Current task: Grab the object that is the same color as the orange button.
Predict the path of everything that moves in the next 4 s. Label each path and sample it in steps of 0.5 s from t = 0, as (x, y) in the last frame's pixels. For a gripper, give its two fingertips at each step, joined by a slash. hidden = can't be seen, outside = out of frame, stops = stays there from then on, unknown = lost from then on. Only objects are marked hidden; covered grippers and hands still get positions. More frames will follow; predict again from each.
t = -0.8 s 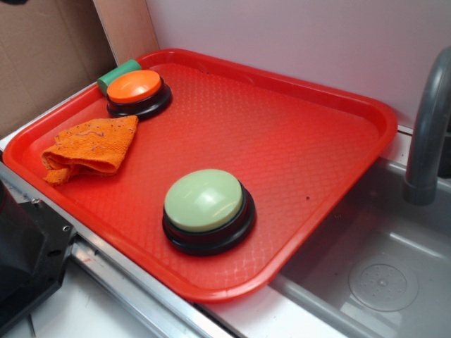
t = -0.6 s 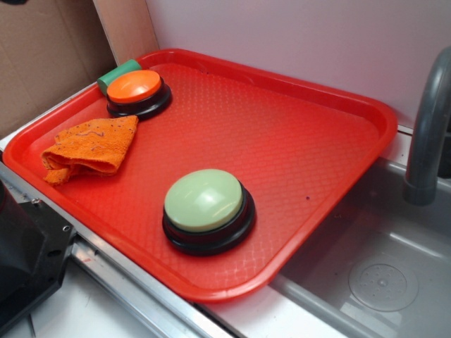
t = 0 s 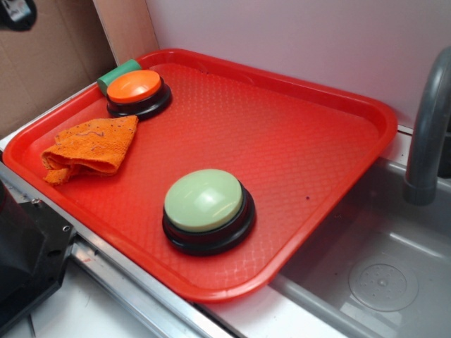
orange cloth: (91, 147) (91, 147) (91, 147) (90, 149) (90, 151) (90, 150) (84, 146) (78, 106) (80, 70)
robot's right gripper: outside/(26, 24) outside/(53, 66) (32, 113)/(86, 105) (71, 147)/(119, 140) (77, 154)/(119, 146) (85, 154)/(108, 150) (81, 153)/(97, 150) (71, 103)/(86, 102) (106, 63)/(120, 64)

